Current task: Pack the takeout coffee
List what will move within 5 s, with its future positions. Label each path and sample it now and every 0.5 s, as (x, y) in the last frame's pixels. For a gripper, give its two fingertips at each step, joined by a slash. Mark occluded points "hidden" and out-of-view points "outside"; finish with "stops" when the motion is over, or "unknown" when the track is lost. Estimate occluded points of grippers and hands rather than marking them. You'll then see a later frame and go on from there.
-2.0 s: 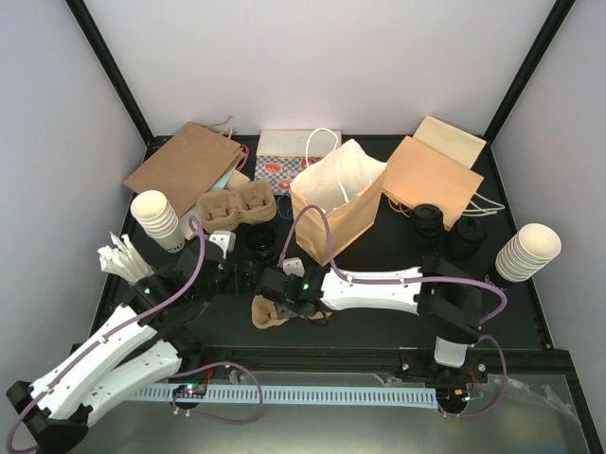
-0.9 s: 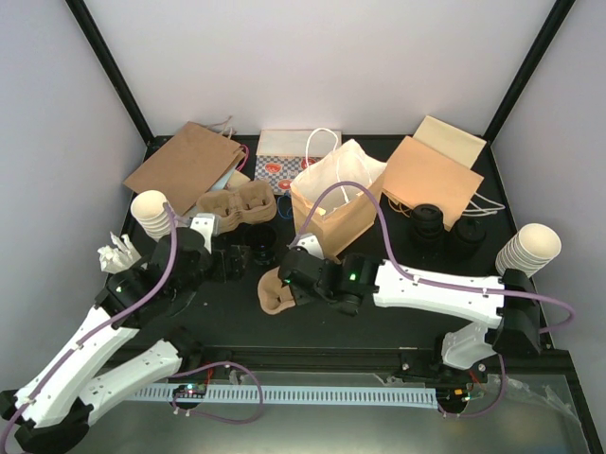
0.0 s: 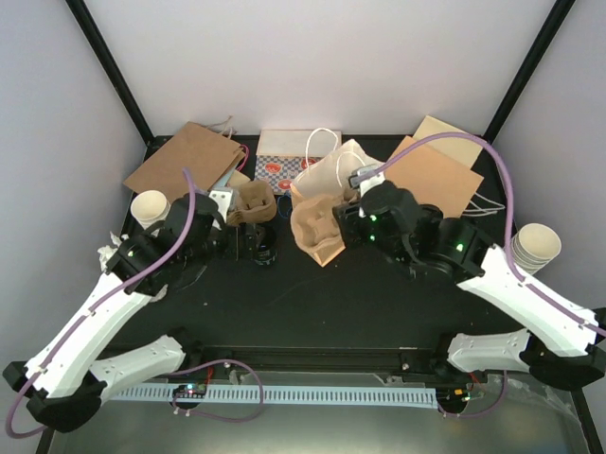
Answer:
brown pulp cup carrier: (333, 217) (358, 173) (391, 242) (405, 275) (404, 275) (404, 275) (404, 275) (404, 275) (404, 275) (402, 273) (394, 270)
robot's left gripper: (227, 226)/(264, 232) (268, 170)/(302, 182) (298, 162)/(321, 172) (300, 164)/(320, 174) (279, 157)/(303, 168) (249, 186)/(274, 197) (242, 220)/(266, 230) (242, 224)/(267, 234) (243, 224)/(268, 234) (243, 224)/(269, 233) (248, 227)/(272, 237)
robot's right gripper: (335, 210)/(350, 206) (368, 162)/(385, 159) (390, 144)/(408, 142) (385, 175)/(405, 172) (369, 239)/(388, 236) (364, 258)/(384, 257) (363, 258)/(400, 261) (367, 258)/(402, 262) (369, 259)/(401, 265) (371, 264)/(397, 269) (368, 260)/(389, 264)

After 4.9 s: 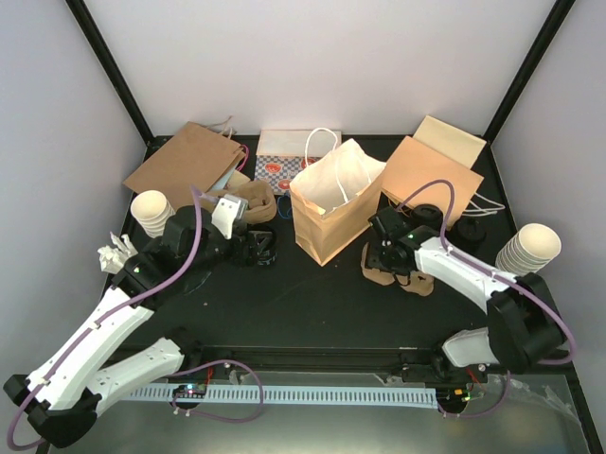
brown pulp cup carrier: (398, 270) (373, 270) (341, 270) (341, 276) (346, 280) (362, 279) (374, 277) (368, 274) (368, 272) (356, 273) (340, 276)
robot's left gripper: (246, 225)/(270, 235) (273, 256)/(290, 263) (291, 270)/(301, 276) (307, 277)/(316, 281) (317, 284)/(326, 286) (320, 288)/(331, 291) (317, 284)/(328, 288) (317, 284)/(329, 289) (318, 287)/(331, 291) (313, 283)/(327, 288) (309, 280)/(323, 286)
robot's right gripper: (370, 260)/(391, 264) (351, 260)/(370, 265) (332, 257)/(344, 262) (332, 268)/(345, 274) (338, 270)/(357, 276) (361, 269)/(391, 277) (382, 258)/(416, 268) (379, 250)/(414, 254) (376, 269)/(410, 274) (360, 287)/(386, 293) (320, 301)/(345, 300)

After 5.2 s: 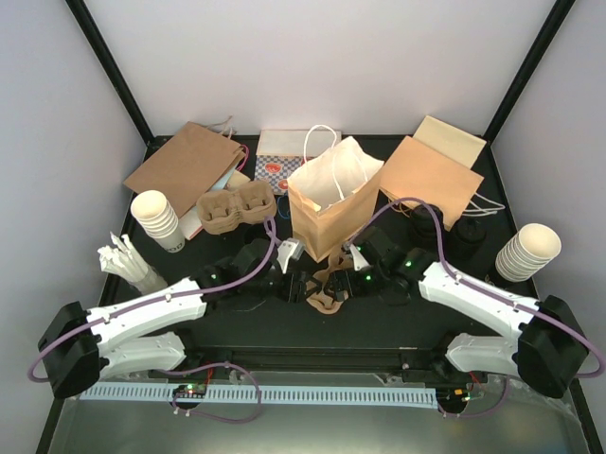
brown pulp cup carrier: (335, 278) (336, 278) (336, 279) (336, 279) (336, 279) (337, 279) (334, 284) (328, 292) stops
robot's left gripper: (305, 280)/(321, 286) (295, 279)/(319, 288) (285, 278)/(313, 287) (283, 279)/(311, 288) (281, 280)/(309, 289) (279, 279)/(307, 288) stops
robot's right gripper: (324, 291)/(353, 287) (330, 279)/(360, 266) (332, 280)/(361, 261) (333, 286)/(360, 266) (329, 289)/(354, 269) (327, 286)/(348, 269) (322, 295)/(343, 278) (319, 305)/(343, 289) (322, 292)/(352, 274) stops

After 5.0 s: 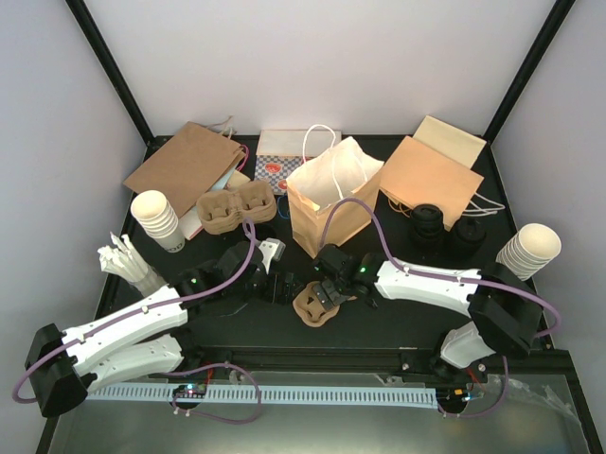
robot's left gripper: (277, 276)/(305, 285) (277, 276)/(305, 285) (277, 276)/(305, 285) (277, 276)/(305, 285) (277, 276)/(305, 285) (273, 264)/(302, 272) (255, 231)/(287, 238) (249, 193)/(283, 200) (247, 195)/(281, 204) stops
robot's right gripper: (321, 294)/(350, 275) (322, 297)/(347, 280) (323, 300)/(344, 284) (325, 298)/(337, 288) (326, 293)/(338, 284) (326, 280)/(339, 270) (329, 259)/(343, 249) (338, 235)/(355, 225) (333, 282)/(352, 268) (323, 292)/(343, 276) (322, 296)/(338, 283)

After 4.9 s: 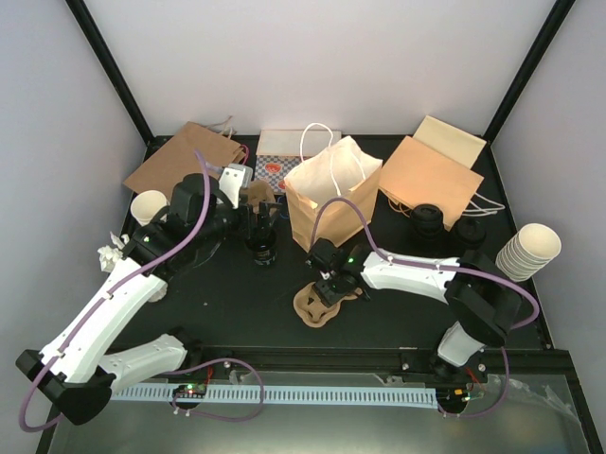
brown pulp cup carrier: (331, 294) (331, 293) (332, 289) (332, 269) (336, 233) (352, 199) (371, 173) (392, 150) (406, 134) (381, 160) (357, 186)
robot's left gripper: (247, 198)/(280, 207) (247, 199)/(281, 208) (246, 198)/(280, 208) (246, 198)/(280, 208) (247, 191)/(281, 201) (253, 173)/(288, 185) (273, 153)/(307, 169) (293, 161)/(313, 172) (297, 167)/(306, 172) (301, 167)/(302, 167) (306, 171)/(306, 171)
robot's right gripper: (322, 295)/(339, 282) (324, 296)/(334, 288) (328, 290)/(336, 284) (325, 268)/(334, 261) (333, 227)/(343, 219) (353, 192)/(366, 186) (376, 163)/(390, 159) (396, 128)/(410, 125) (396, 127)/(408, 125) (374, 148)/(385, 144) (355, 176)/(364, 170)

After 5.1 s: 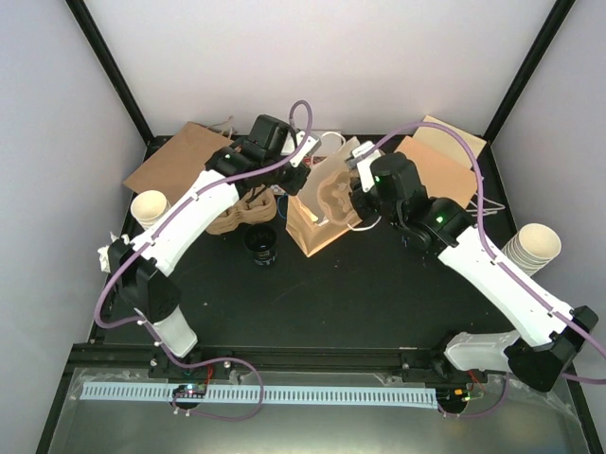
brown pulp cup carrier: (352, 191) (350, 208) (348, 225) (345, 230) (345, 233) (345, 236) (345, 241) (345, 248) (344, 252) stops
open paper bag with white handles: (331, 199) (336, 209) (341, 220) (343, 224) (345, 227) (346, 230) (348, 234) (349, 239) stops
robot's left gripper: (307, 174)/(307, 174) (312, 186)/(312, 186) (313, 198)/(313, 198) (317, 201)/(318, 201) (321, 204)/(321, 204) (323, 206)/(323, 206) (328, 211)/(328, 211) (336, 220)/(336, 221) stops
robot's right gripper: (353, 180)/(362, 175) (361, 200)/(371, 195) (352, 214)/(360, 210) (354, 225)/(362, 220) (358, 222)/(367, 218) (356, 218)/(365, 215) (351, 231)/(359, 228) (349, 241)/(357, 237) (347, 231)/(355, 228) (345, 234)/(353, 231) (349, 241)/(357, 238)

